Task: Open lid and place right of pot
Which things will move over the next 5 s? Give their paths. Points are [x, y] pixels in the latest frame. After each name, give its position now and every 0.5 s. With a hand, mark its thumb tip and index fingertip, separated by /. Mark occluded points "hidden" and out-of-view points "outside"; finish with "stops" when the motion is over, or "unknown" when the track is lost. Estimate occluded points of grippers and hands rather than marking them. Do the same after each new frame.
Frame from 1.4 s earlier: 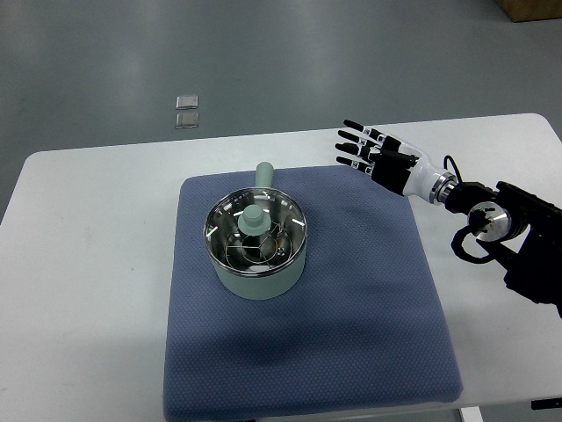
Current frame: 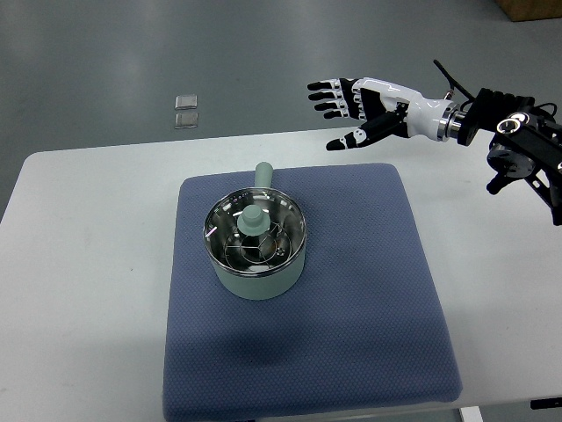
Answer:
glass lid with green knob: [256, 230] [256, 230] [256, 230] [256, 230] [256, 230] [254, 232] [253, 232] [254, 231] [252, 231] [249, 217] [282, 182]
black and white robot hand: [328, 147]/[324, 115] [307, 202]/[255, 161] [290, 222]/[220, 192] [278, 225]/[208, 197] [269, 225]/[212, 203] [263, 225]/[222, 214] [258, 225]/[232, 220] [260, 224]/[236, 221] [257, 222]/[236, 220] [255, 206]/[233, 203] [290, 171]/[269, 166]

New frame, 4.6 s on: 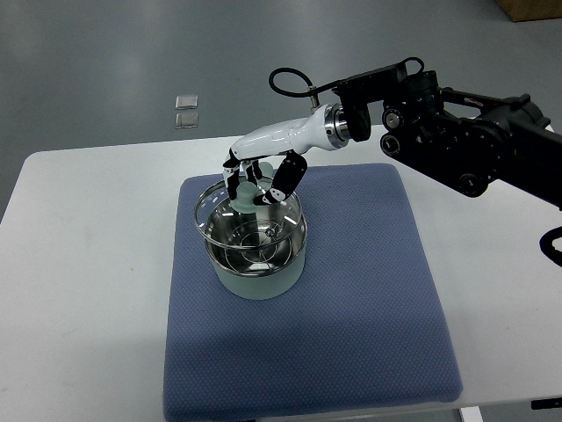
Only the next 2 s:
glass lid with green knob: [249, 213] [291, 173] [335, 191] [354, 210] [353, 224]
black and white robot hand: [255, 201]/[233, 199] [300, 162]/[279, 157] [344, 181]/[325, 175] [363, 196]/[341, 178] [361, 200]/[332, 153]

